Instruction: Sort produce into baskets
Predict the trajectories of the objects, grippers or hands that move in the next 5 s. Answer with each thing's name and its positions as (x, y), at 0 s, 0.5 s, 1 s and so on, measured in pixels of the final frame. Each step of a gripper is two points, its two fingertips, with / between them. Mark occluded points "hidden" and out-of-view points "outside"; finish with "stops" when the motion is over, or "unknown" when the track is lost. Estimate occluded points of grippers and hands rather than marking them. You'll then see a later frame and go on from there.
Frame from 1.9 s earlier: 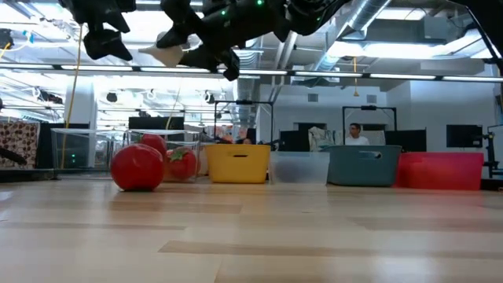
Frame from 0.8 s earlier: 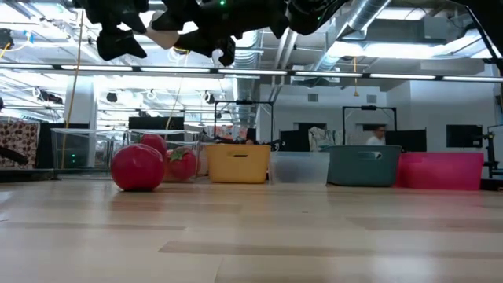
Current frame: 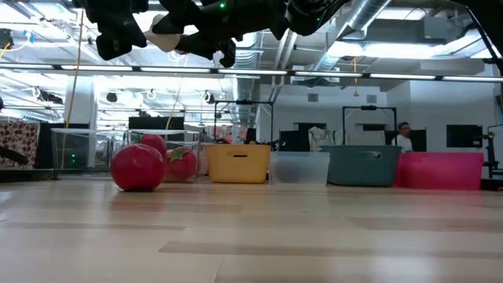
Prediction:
white garlic bulb: (162, 34) (162, 34) (162, 34) (162, 42) (142, 61) hidden hidden hidden (90, 165) stops
red tomato: (138, 167) (138, 167) (138, 167) (138, 167) (138, 167) (138, 167) (138, 167) (138, 167) (138, 167) (139, 167) (121, 167)
robot's left gripper: (145, 45)/(145, 45) (144, 46)/(144, 45) (145, 46)/(145, 46) (148, 53)/(148, 52) (139, 75)/(139, 75) (110, 89)/(111, 89) (110, 101)/(117, 103) (164, 86)/(166, 79) (176, 78)/(169, 58) (167, 113)/(151, 98) (151, 162)/(129, 159)
robot's right gripper: (157, 28)/(173, 43) (154, 28)/(170, 43) (153, 27)/(172, 45) (158, 38)/(177, 52) (169, 60)/(185, 74) (161, 58)/(178, 73) (150, 37)/(168, 52) outside outside (372, 36)/(372, 37) (378, 64)/(378, 64)

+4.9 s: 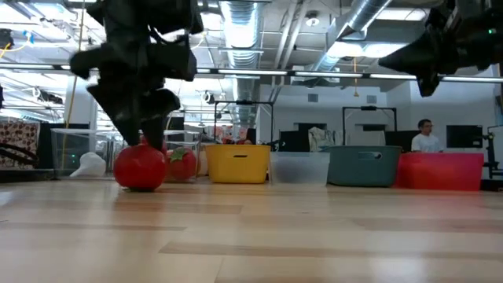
red tomato: (140, 167) (48, 163) (49, 164) (51, 164) (52, 164) (48, 164) (32, 164) (30, 164) (28, 164) (34, 160) (80, 139)
robot's left gripper: (154, 153)/(132, 148) (139, 176)/(115, 177) (128, 146)/(99, 142) (95, 125)/(74, 121) (65, 116)/(51, 111) (60, 116)/(42, 112) (49, 127)/(28, 122) (37, 149)/(17, 140) (47, 156)/(28, 154) (31, 167)/(14, 171) (65, 158)/(60, 157)
robot's right gripper: (378, 59)/(378, 60) (379, 73)/(379, 74) (386, 88)/(386, 88) (389, 91)/(389, 92) (388, 99)/(388, 100) stops

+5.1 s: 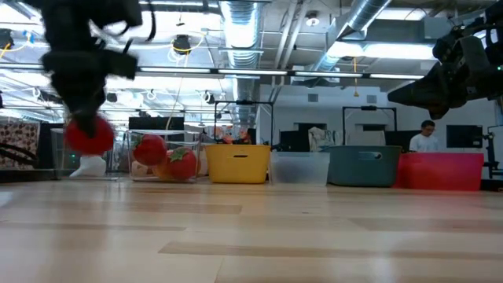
red tomato: (89, 135) (167, 100) (177, 125) (182, 142) (189, 154) stops
red tomato: (149, 150) (149, 150) (149, 150) (150, 155) (150, 161) stops
robot's left gripper: (89, 144)/(85, 142) (180, 86)/(181, 93) (183, 102)/(189, 100) (194, 75)/(199, 64) (198, 23)/(198, 23) outside (160, 1)/(160, 1) (118, 7)/(118, 7) (118, 28)/(118, 28) (121, 63)/(121, 63) (122, 64)/(122, 64)

